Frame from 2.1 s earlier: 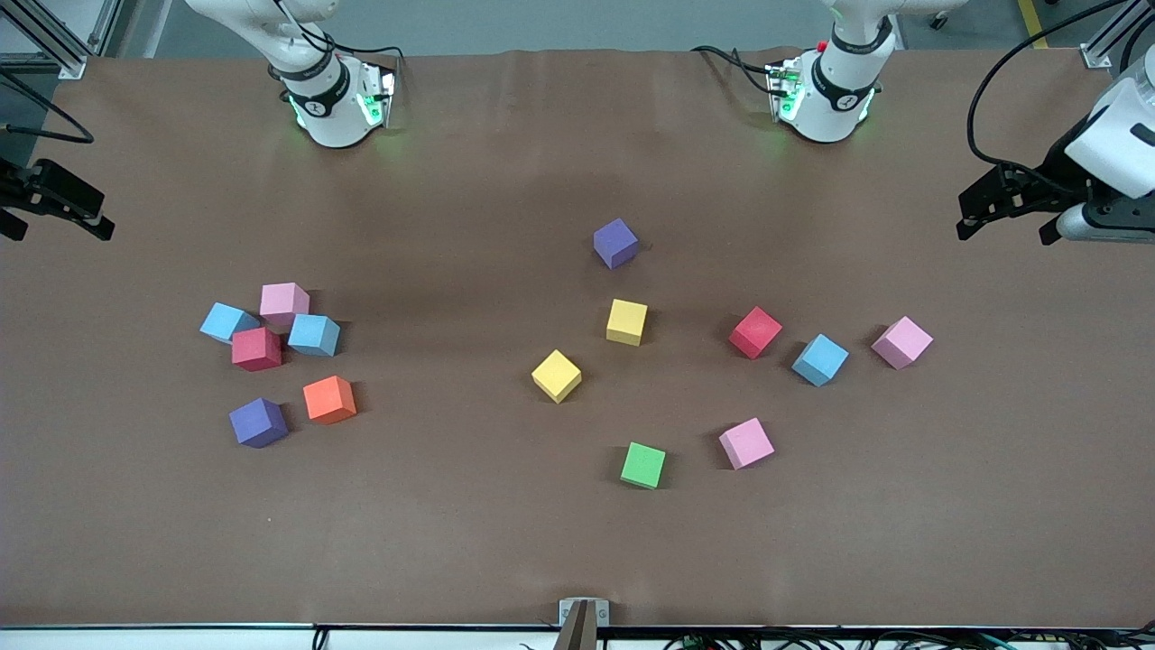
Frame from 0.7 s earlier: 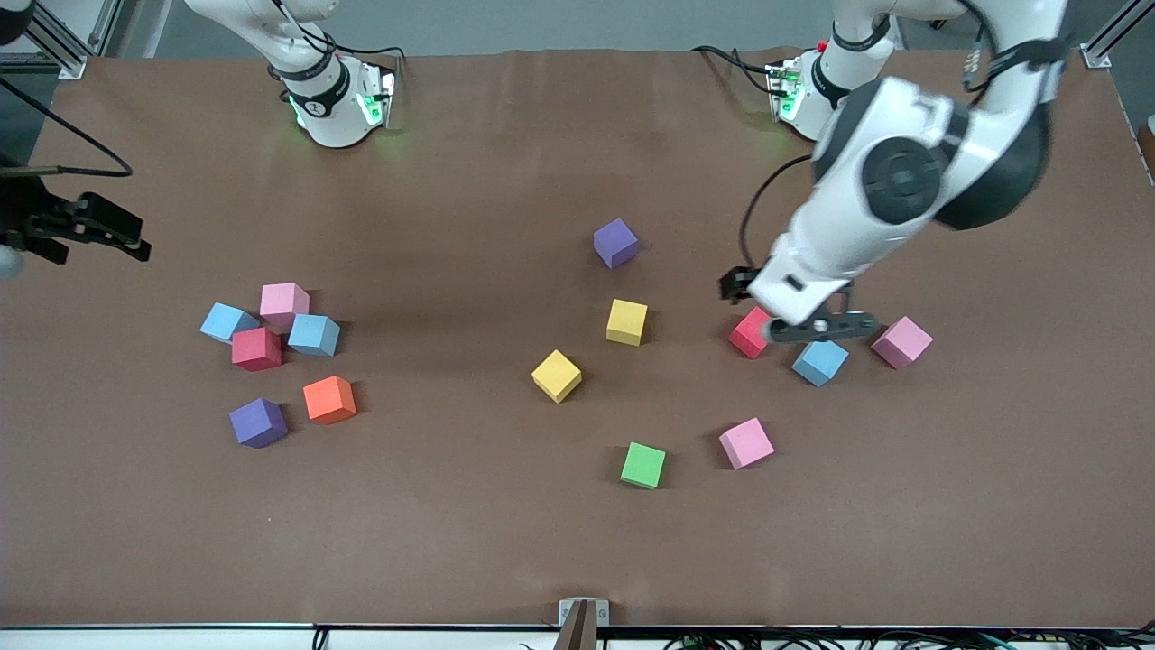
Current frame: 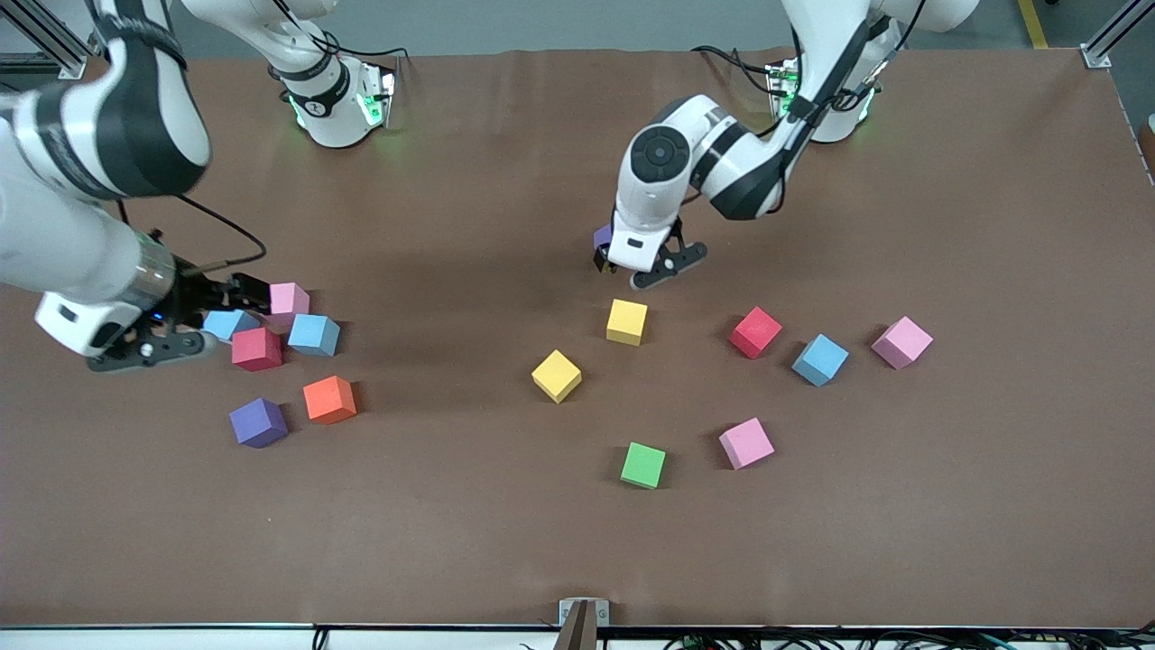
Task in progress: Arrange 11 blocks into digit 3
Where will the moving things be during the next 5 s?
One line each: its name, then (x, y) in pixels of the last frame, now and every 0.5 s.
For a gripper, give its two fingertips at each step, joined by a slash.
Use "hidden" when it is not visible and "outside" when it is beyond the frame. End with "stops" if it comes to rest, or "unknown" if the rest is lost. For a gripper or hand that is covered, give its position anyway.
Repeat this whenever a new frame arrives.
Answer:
purple cube: (615, 242) (615, 242) (614, 243) (604, 243) (589, 243) (574, 244) stops
orange cube: (328, 399) (328, 399) (328, 399) (328, 399) (329, 399) (330, 399) (335, 404) (358, 392) (422, 336) (484, 280) (517, 252)
robot's left gripper: (612, 269)/(655, 247) (606, 254)/(641, 229) (604, 261)/(637, 236) (590, 244)/(616, 235) (567, 243)/(596, 242) (559, 245)/(587, 246) (553, 243)/(596, 244) (578, 267)/(627, 259) (630, 319)/(670, 291) (620, 337)/(640, 296) (624, 339)/(637, 297)
robot's right gripper: (203, 320)/(265, 308) (263, 360)/(315, 343) (281, 388)/(329, 370) (292, 396)/(339, 378) (300, 397)/(345, 380) (312, 398)/(345, 385) (315, 403)/(339, 387) (328, 406)/(343, 380) (403, 350)/(411, 324) (473, 286)/(477, 262) (503, 260)/(506, 236)

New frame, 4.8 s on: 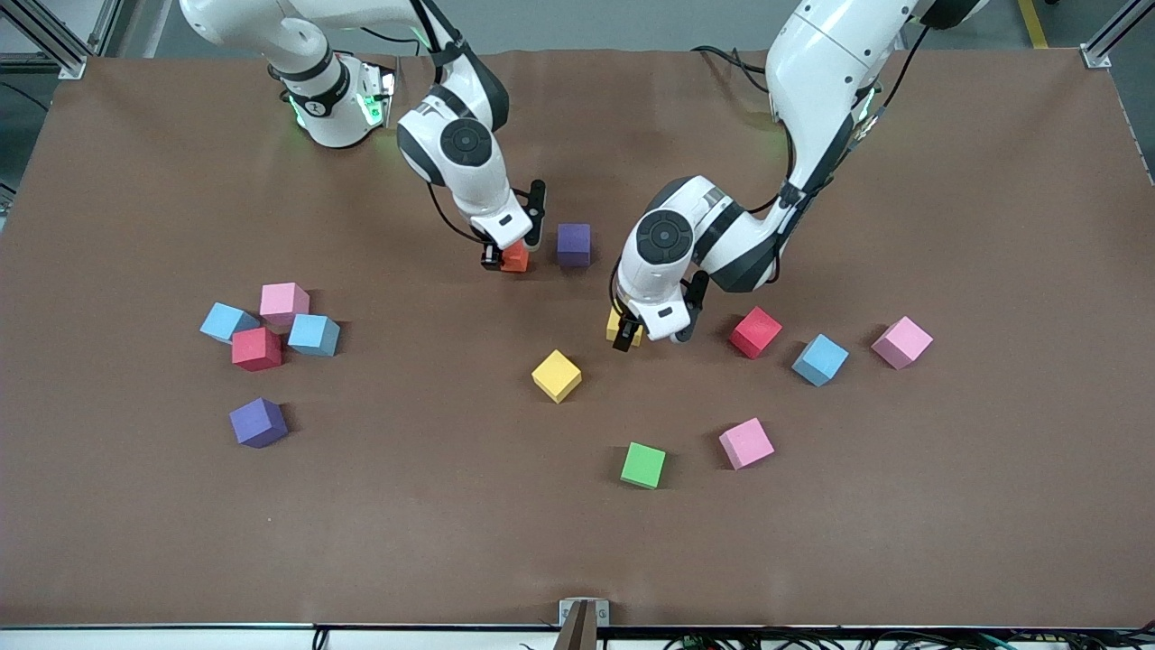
orange cube: (512, 255) (524, 247) (532, 246) stops
yellow cube: (626, 321) (626, 317) (627, 294) (628, 271) (622, 254) (613, 246) (609, 248) (607, 249) (605, 247) (605, 246) hidden
robot's left gripper: (622, 340)/(637, 298) (627, 336)/(635, 302) (632, 323)/(633, 297) (631, 283)/(630, 258) (629, 268)/(626, 243) (616, 260)/(614, 235) (611, 264)/(609, 239) (609, 264)/(607, 240) (604, 262)/(605, 223) (606, 265)/(606, 223) (596, 273)/(596, 226)
robot's right gripper: (498, 263)/(501, 239) (510, 259)/(512, 235) (518, 257)/(520, 234) (526, 258)/(528, 235) (529, 258)/(530, 234) (530, 259)/(532, 233) (524, 267)/(528, 227) (449, 276)/(464, 230) (279, 357)/(308, 308) (223, 417)/(259, 374) (212, 436)/(255, 401)

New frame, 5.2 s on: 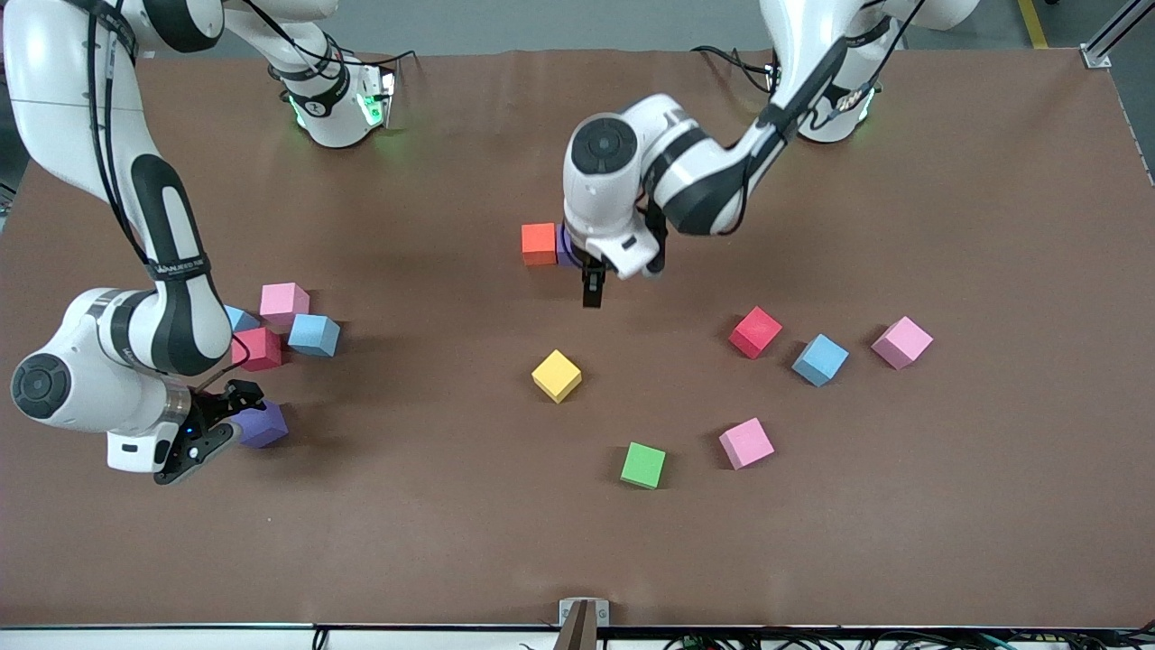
purple cube: (258, 422) (258, 422) (262, 421) (282, 414) (337, 392) (417, 361) (477, 343) (522, 324) (536, 302) (544, 286) (545, 281)
yellow cube: (556, 376) (556, 376) (556, 376) (556, 376) (556, 378) (573, 388) (641, 396) (705, 396) (746, 404) (766, 396) (775, 386)
robot's left gripper: (591, 298)/(594, 251) (567, 379)/(581, 334) (554, 403)/(578, 364) (549, 398)/(576, 362) (545, 401)/(567, 371) (566, 411)/(583, 385) (634, 418)/(652, 390) (703, 424)/(725, 397) (742, 427)/(766, 401) (759, 423)/(786, 400) (759, 408)/(787, 386)
robot's right gripper: (215, 438)/(259, 406) (225, 440)/(267, 409) (243, 438)/(274, 415) (274, 426)/(299, 408) (315, 399)/(345, 385) (403, 361)/(435, 352) (464, 344)/(495, 338) (508, 327)/(537, 322) (518, 313)/(546, 309) (526, 297)/(553, 293) (525, 289)/(552, 285)

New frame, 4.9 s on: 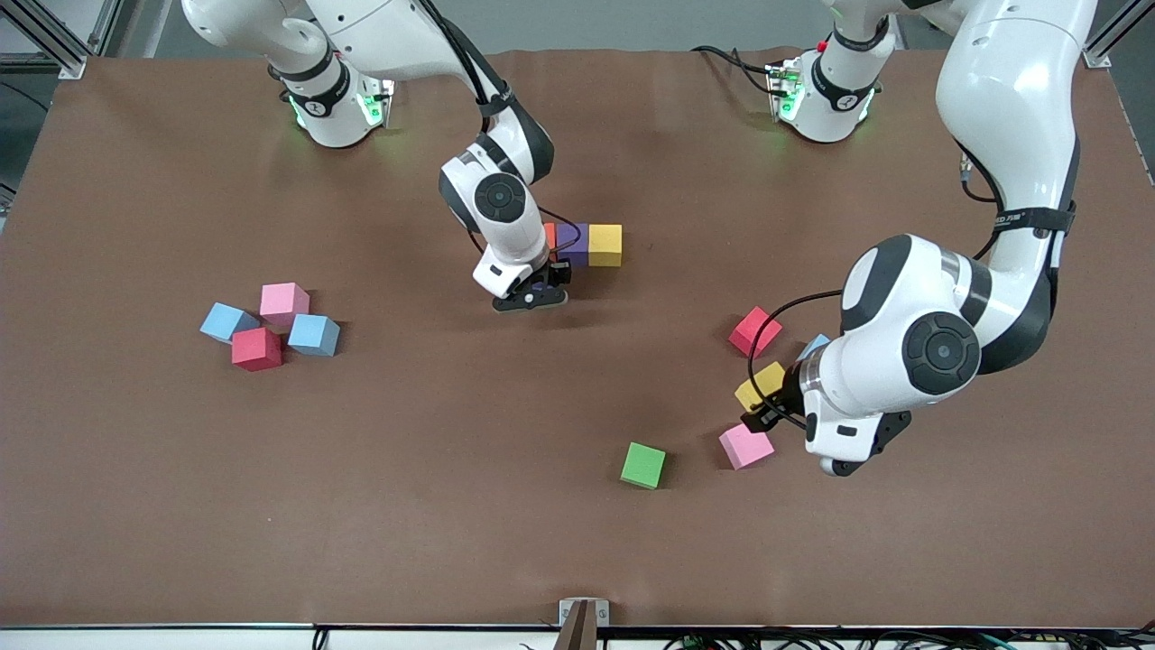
yellow cube: (762, 388) (822, 378) (831, 368) (811, 360) (790, 353) (747, 345) (696, 342) (652, 334) (636, 328) (640, 332) (643, 335)
light blue cube: (314, 334) (314, 334) (314, 334) (314, 334) (314, 334) (314, 334) (314, 334) (314, 334) (314, 334) (327, 338) (374, 347)
robot's left gripper: (754, 413)/(782, 391) (815, 401)/(839, 374) (824, 392)/(847, 363) (804, 386)/(828, 358) (785, 380)/(809, 351) (742, 371)/(766, 342) (682, 370)/(706, 344) (639, 355)/(661, 330) (632, 348)/(651, 322) (637, 352)/(655, 325) (639, 355)/(658, 329)
robot's right gripper: (526, 292)/(554, 288) (524, 286)/(552, 281) (521, 290)/(565, 283) (451, 285)/(505, 283) (309, 304)/(361, 298) (268, 312)/(315, 314) (264, 322)/(309, 325) (274, 331)/(318, 334) (285, 334)/(328, 337) (309, 334)/(336, 335) (358, 348)/(387, 346)

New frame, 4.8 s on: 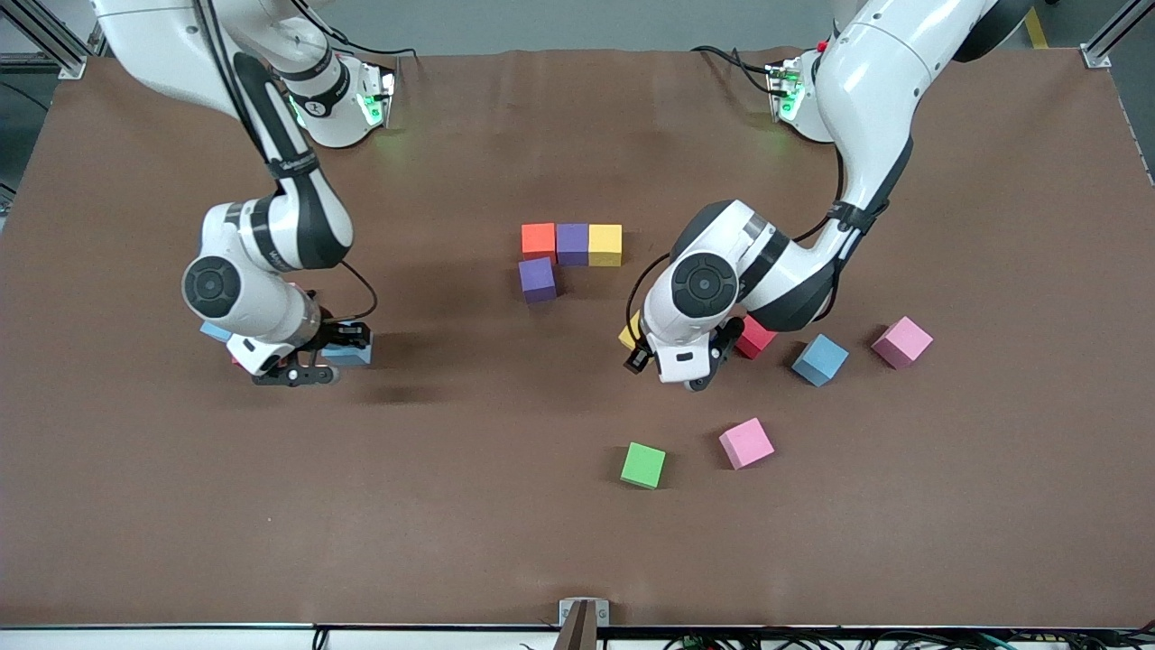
yellow cube: (643, 334) (644, 336) (644, 336) (644, 336) (642, 336) (632, 336) (622, 336) (616, 335) (618, 332) (620, 327) (607, 320)
light blue cube: (346, 345) (423, 352) (514, 338) (533, 331) (545, 324) (545, 320) (545, 315) (544, 312) stops
robot's left gripper: (639, 354)/(657, 328) (640, 356)/(658, 329) (641, 357)/(659, 330) (641, 357)/(659, 330) (639, 356)/(657, 329) (633, 355)/(652, 329) (629, 358)/(648, 331) (606, 353)/(623, 326) (613, 350)/(627, 322) (622, 346)/(629, 316) (612, 338)/(613, 309)
robot's right gripper: (333, 345)/(362, 344) (408, 351)/(437, 348) (500, 342)/(528, 340) (525, 339)/(552, 336) (526, 329)/(553, 326) (526, 320)/(553, 316) (526, 311)/(553, 309) (526, 309)/(552, 308) (520, 305)/(554, 304) (506, 305)/(553, 305) (433, 316)/(487, 314)

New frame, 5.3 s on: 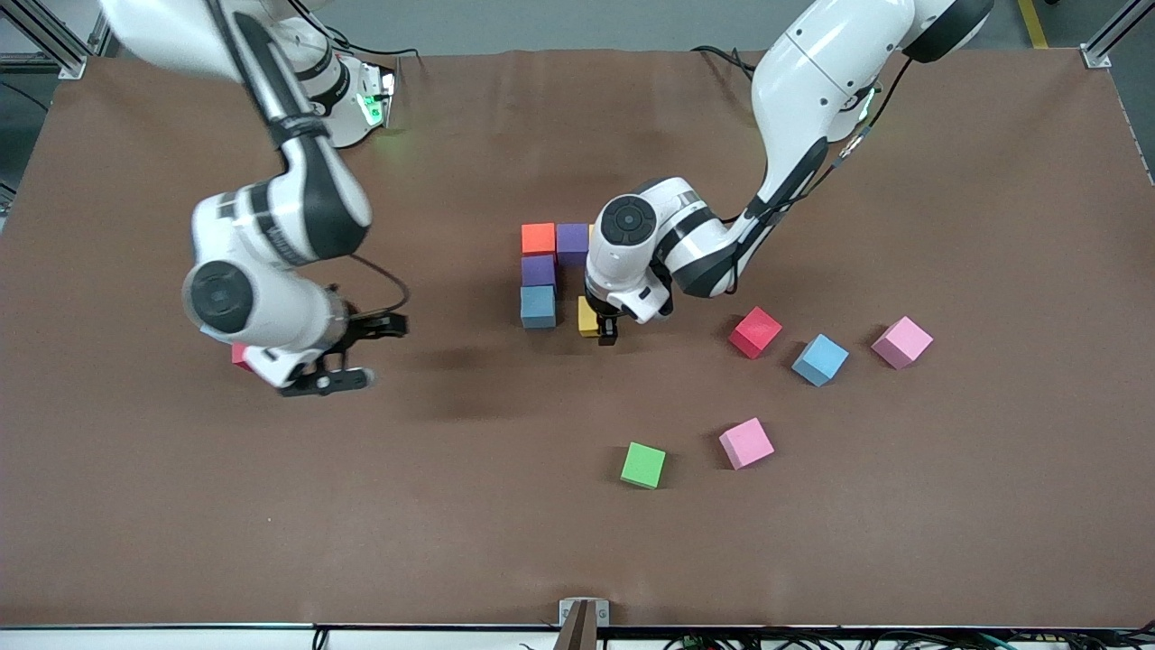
yellow cube: (596, 316) (588, 312) (581, 309) stops
red cube: (256, 348) (256, 348) (256, 348) (256, 348) (256, 348) (256, 348) (269, 361) (301, 374) (382, 375) (459, 371) (485, 368)
robot's left gripper: (601, 333)/(599, 305) (584, 323)/(582, 296) (582, 325)/(580, 298) (581, 324)/(579, 297) (578, 323)/(576, 297) (578, 323)/(576, 297) (575, 323)/(574, 297) (577, 326)/(574, 294) stops
robot's right gripper: (345, 338)/(398, 331) (233, 355)/(287, 348) (204, 366)/(254, 356) (216, 360)/(264, 350) (227, 360)/(273, 350) (242, 357)/(271, 351) (254, 368)/(283, 360) (283, 382)/(313, 373) (364, 387)/(394, 381) (442, 376)/(472, 374) (482, 368)/(511, 366)

